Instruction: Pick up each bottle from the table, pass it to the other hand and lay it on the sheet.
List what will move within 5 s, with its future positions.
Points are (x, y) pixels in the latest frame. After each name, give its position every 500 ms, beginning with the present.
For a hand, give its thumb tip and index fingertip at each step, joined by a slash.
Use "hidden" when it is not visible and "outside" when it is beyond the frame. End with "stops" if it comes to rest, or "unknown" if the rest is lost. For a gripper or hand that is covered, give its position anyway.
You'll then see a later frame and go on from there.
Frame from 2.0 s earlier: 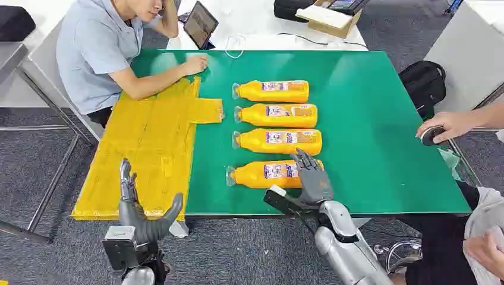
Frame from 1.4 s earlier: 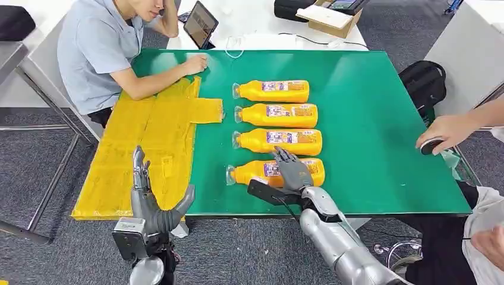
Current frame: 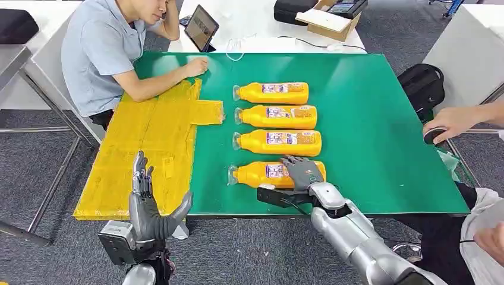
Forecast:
orange detergent bottle: (280, 174) (281, 174) (253, 176) (224, 179) (195, 186) (185, 193) (177, 193) (174, 185) (167, 175) (150, 155) (144, 161)
black and white handheld controller: (435, 135) (449, 137) (470, 168) (491, 199) (501, 216) (500, 218) (501, 207) (501, 182) (498, 163) (491, 154) (489, 150)
grey and white handheld controller: hidden (500, 239) hidden hidden hidden hidden hidden hidden (466, 269) (424, 249) (438, 229)
left robot hand: (189, 192)/(141, 151) (188, 193)/(139, 153) (201, 204)/(159, 163) (213, 215)/(179, 174) (214, 210)/(187, 177) (208, 204)/(190, 171) (197, 198)/(187, 169) (188, 183)/(175, 161) (185, 176)/(159, 156) (167, 165)/(150, 138) (164, 172)/(152, 145)
right robot hand: (276, 189)/(281, 159) (279, 188)/(284, 161) (256, 195)/(261, 163) (234, 202)/(238, 165) (211, 209)/(212, 171) (203, 216)/(201, 177) (193, 221)/(200, 178) (183, 236)/(191, 172) (203, 245)/(204, 177) (223, 239)/(232, 167) (238, 231)/(248, 162)
right person's right hand: (434, 142)/(423, 133) (454, 139)/(436, 141) (471, 175)/(455, 173) (488, 212)/(474, 205) (496, 228)/(483, 220) (493, 229)/(481, 221) (498, 216)/(484, 210) (500, 192)/(482, 187) (495, 173)/(475, 168) (489, 161)/(473, 157) (486, 158)/(470, 155)
right person's left hand: (499, 224)/(476, 235) (493, 231)/(472, 242) outside outside outside outside outside outside (470, 268)/(449, 267) (426, 239)/(409, 251) (448, 220)/(420, 230)

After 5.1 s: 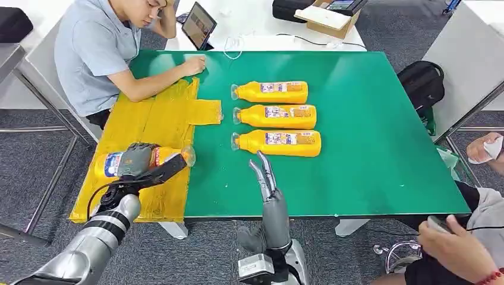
orange detergent bottle: (143, 161) (158, 166) (161, 165) (161, 165) (158, 160) (158, 127) (168, 82) stops
orange detergent bottle: (279, 142) (279, 142) (279, 144) (280, 163) (278, 172) (279, 170) (276, 167) (271, 165) (248, 167) (220, 171) (192, 175)
black and white handheld controller: (488, 150) (483, 144) (471, 123) (443, 117) (428, 127) (418, 134) (417, 136) (429, 127) (449, 148) (473, 181) (498, 214)
grey and white handheld controller: (439, 226) (472, 215) hidden hidden hidden hidden hidden hidden hidden hidden hidden
left robot hand: (164, 173)/(152, 146) (191, 183)/(183, 138) (200, 173)/(174, 125) (173, 161)/(127, 122) (159, 166)/(104, 128) (164, 165)/(109, 125) (172, 164)/(122, 122) (176, 163)/(130, 121) (183, 173)/(142, 131) (190, 186)/(155, 145) (198, 199)/(168, 159)
right robot hand: (240, 230)/(250, 161) (251, 220)/(260, 157) (249, 220)/(262, 157) (255, 207)/(273, 155) (291, 192)/(303, 148) (293, 187)/(304, 149) (293, 182)/(301, 148) (292, 180)/(296, 152) (271, 187)/(276, 156) (244, 197)/(251, 160) (216, 206)/(225, 164)
left person's right hand: (202, 59)/(206, 65) (211, 72)/(215, 79) (231, 109)/(234, 121) (245, 154)/(242, 168) (224, 152)/(224, 168) (191, 125)/(191, 139) (208, 80)/(202, 90) (209, 90)/(209, 97) stops
left person's left hand: (160, 11)/(155, 2) (162, 11)/(157, 2) (164, 7)/(164, 0) (164, 12)/(165, 2) (160, 10)/(159, 1) (146, 8)/(142, 2) (142, 12)/(134, 7) (146, 15)/(139, 11) stops
right person's right hand: (486, 157)/(469, 154) (483, 151)/(465, 149) (476, 129)/(457, 127) (444, 123)/(429, 113) (429, 133)/(414, 124) (419, 140)/(405, 132) (419, 142)/(406, 136) (432, 129)/(418, 130) (450, 153)/(436, 153) (471, 189)/(456, 186) (491, 226)/(477, 219)
right person's left hand: (450, 217)/(421, 227) (488, 211)/(451, 213) outside outside outside outside outside outside outside outside outside

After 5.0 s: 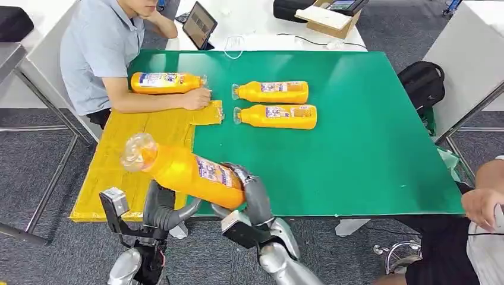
orange detergent bottle: (190, 175) (177, 181) (170, 185) (169, 181) (165, 172) (157, 153) (152, 144) (151, 150) (154, 155) stops
orange detergent bottle: (277, 117) (277, 117) (277, 117) (277, 117) (277, 117) (277, 117) (277, 117) (277, 117) (277, 117) (277, 117) (278, 160)
black and white handheld controller: (499, 216) (494, 214) (493, 217) (494, 219) (490, 210) (490, 185) (490, 177) (488, 176) (485, 173) (491, 154) (459, 120)
grey and white handheld controller: hidden hidden hidden hidden hidden hidden (434, 259) (427, 239) (439, 230) hidden hidden
left robot hand: (198, 200)/(169, 160) (207, 204)/(182, 153) (212, 207)/(191, 150) (210, 205)/(189, 156) (204, 196)/(184, 163) (186, 176)/(160, 150) (159, 165)/(135, 139) (148, 169)/(149, 132) (158, 173)/(164, 132) (176, 159)/(172, 114) (164, 149)/(134, 105)
right robot hand: (214, 207)/(224, 165) (209, 215)/(209, 168) (206, 222)/(200, 172) (200, 223)/(197, 171) (189, 225)/(193, 168) (189, 235)/(200, 173) (204, 241)/(210, 174) (214, 235)/(222, 170) (217, 234)/(225, 169) (220, 231)/(228, 169) (232, 231)/(245, 172)
left person's right hand: (209, 91)/(211, 98) (209, 91)/(211, 98) (209, 91)/(211, 98) (209, 91)/(211, 98) (209, 91)/(211, 98) (209, 91)/(212, 98) (209, 91)/(212, 98) (209, 91)/(212, 98) (211, 91)/(213, 98) (238, 94)/(238, 109) (241, 143)/(237, 158)
right person's right hand: (492, 228)/(478, 221) (498, 220)/(479, 222) (501, 219)/(483, 226) (501, 220)/(482, 228) (497, 208)/(475, 216) (486, 179)/(472, 190) (485, 171)/(472, 182) (482, 168)/(469, 181) (482, 165)/(467, 179) (488, 147)/(470, 158) (459, 125)/(445, 117)
right person's left hand: outside outside outside outside outside outside (437, 250)/(418, 263) (437, 235)/(412, 244) (452, 222)/(425, 233) (501, 228)/(487, 238) outside

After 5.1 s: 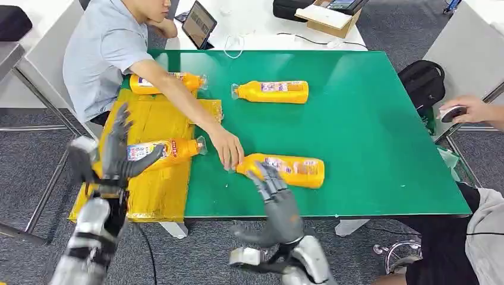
orange detergent bottle: (150, 155) (154, 154) (158, 133) (164, 100) stops
orange detergent bottle: (278, 169) (275, 175) (275, 170) (275, 171) (276, 163) (272, 156) (251, 150) (213, 163) (173, 188) (170, 184) (166, 180)
black and white handheld controller: (453, 113) (418, 134) (409, 145) (404, 146) (412, 143) (435, 144) (462, 178) (481, 214) (483, 240) (485, 240) (496, 225)
left robot hand: (161, 146)/(126, 103) (148, 175)/(93, 135) (158, 171)/(106, 128) (163, 165)/(114, 123) (169, 167)/(126, 123) (177, 174)/(139, 128) (199, 204)/(171, 152) (211, 218)/(189, 162) (210, 210)/(188, 156) (206, 202)/(188, 158) (199, 196)/(183, 163)
right robot hand: (235, 231)/(248, 172) (290, 190)/(304, 146) (295, 188)/(302, 148) (289, 187)/(296, 150) (287, 178)/(297, 146) (284, 174)/(294, 148) (261, 177)/(275, 145) (233, 194)/(240, 155) (209, 216)/(204, 170) (202, 217)/(196, 167) (196, 219)/(186, 164)
left person's right hand: (242, 153)/(236, 168) (226, 154)/(219, 169) (184, 129)/(174, 140) (189, 112)/(180, 121) (191, 134)/(187, 141) stops
left person's left hand: (154, 23)/(147, 19) (154, 23)/(147, 19) (148, 16)/(140, 12) stops
right person's right hand: (454, 120)/(439, 109) (419, 142)/(405, 132) (411, 153)/(397, 144) (405, 154)/(392, 145) (414, 149)/(401, 143) (441, 146)/(424, 148) (471, 183)/(450, 185) (492, 219)/(469, 220) (494, 246)/(471, 244) (492, 246)/(470, 245) (490, 228)/(477, 229)

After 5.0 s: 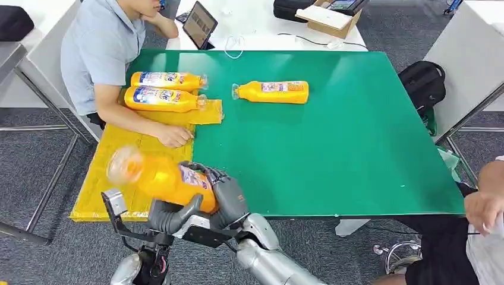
orange detergent bottle: (166, 180) (134, 154) (123, 152) (139, 156) (156, 159) (163, 161) (169, 163) (169, 164) (147, 129) (143, 119) (143, 116)
orange detergent bottle: (272, 92) (272, 92) (272, 92) (272, 92) (272, 92) (279, 105) (287, 121) (269, 167) stops
black and white handheld controller: (496, 225) (487, 186) (488, 158) (481, 158) (474, 158) (455, 136) (434, 110) (414, 128) (409, 143) (405, 151) (402, 157)
grey and white handheld controller: hidden hidden (454, 249) (469, 229) (484, 209) hidden hidden hidden hidden hidden hidden
left robot hand: (199, 196)/(183, 163) (165, 168)/(146, 147) (154, 165)/(139, 145) (155, 172)/(150, 143) (157, 179)/(161, 141) (153, 151)/(135, 102) (146, 115)/(99, 55) (155, 133)/(106, 77) (168, 138)/(124, 91) (175, 140)/(132, 94) (180, 142)/(139, 95)
right robot hand: (196, 219)/(186, 164) (184, 235)/(196, 182) (211, 238)/(217, 183) (223, 229)/(229, 174) (235, 220)/(242, 165) (241, 214)/(249, 162) (247, 209)/(254, 159) (283, 163)/(298, 128) (279, 171)/(291, 140) (280, 176)/(290, 144) (282, 180)/(291, 146)
left person's right hand: (193, 135)/(188, 140) (193, 136)/(188, 141) (191, 129)/(186, 135) (163, 127)/(160, 133) (135, 125)/(134, 131) (187, 127)/(185, 136) (258, 130)/(255, 142) (235, 152)/(229, 172) (195, 128)/(187, 142) (150, 140)/(141, 152) (102, 161)/(94, 171)
right person's right hand: (490, 228)/(477, 229) (481, 178)/(472, 192) (483, 151)/(471, 165) (473, 151)/(466, 165) (464, 151)/(460, 165) (451, 136)/(443, 140) (438, 118)/(422, 109) (416, 136)/(401, 127) (413, 151)/(396, 142) (409, 159)/(394, 150) (406, 165)/(392, 156)
right person's left hand: outside outside (458, 245)/(436, 252) (477, 225)/(448, 228) (495, 205)/(460, 203) outside outside outside outside outside outside

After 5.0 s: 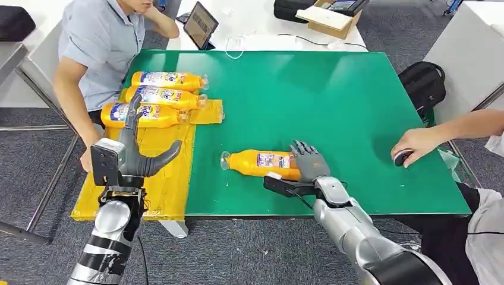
orange detergent bottle: (269, 164) (270, 161) (248, 164) (227, 167) (205, 171) (173, 184) (167, 183) (156, 176) (137, 169) (147, 160) (165, 151)
black and white handheld controller: (402, 157) (405, 158) hidden hidden hidden hidden (499, 189) (496, 172) (492, 143) stops
left robot hand: (180, 142)/(139, 95) (182, 145)/(143, 98) (197, 169)/(159, 123) (212, 193)/(176, 149) (227, 217)/(193, 175) (215, 215)/(193, 164) (208, 210)/(195, 165) (195, 202)/(182, 165) (175, 191)/(160, 157) (168, 180)/(155, 148) (165, 170)/(153, 137)
right robot hand: (282, 180)/(291, 146) (283, 177)/(287, 149) (262, 187)/(270, 155) (240, 198)/(252, 160) (218, 208)/(234, 166) (206, 225)/(210, 178) (192, 235)/(203, 177) (202, 234)/(219, 168) (229, 225)/(249, 157) (248, 217)/(269, 152) (264, 209)/(288, 149)
left person's right hand: (102, 161)/(94, 171) (103, 161)/(96, 172) (106, 160)/(100, 170) (109, 159)/(104, 169) (112, 158)/(108, 168) (112, 158)/(107, 168) (110, 157)/(105, 167) (107, 159)/(102, 168) (103, 163)/(96, 171) (100, 165)/(93, 174) (98, 167)/(90, 177)
left person's left hand: (145, 13)/(138, 9) (146, 15)/(139, 11) (146, 15)/(139, 11) (146, 14)/(139, 10) (146, 14)/(139, 10) (146, 14)/(139, 10) (136, 7)/(131, 4) outside outside outside outside
right person's right hand: (406, 165)/(392, 156) (408, 166)/(394, 157) (439, 188)/(425, 180) (470, 211)/(456, 203) (502, 233)/(487, 225) (503, 239)/(491, 231) (501, 205)/(488, 208) (497, 164)/(483, 175) (492, 134)/(477, 145) (489, 128)/(474, 141) (486, 130)/(473, 143)
right person's left hand: outside outside outside outside outside outside outside outside (502, 244)/(495, 248) (462, 236)/(450, 240) (412, 226)/(393, 230)

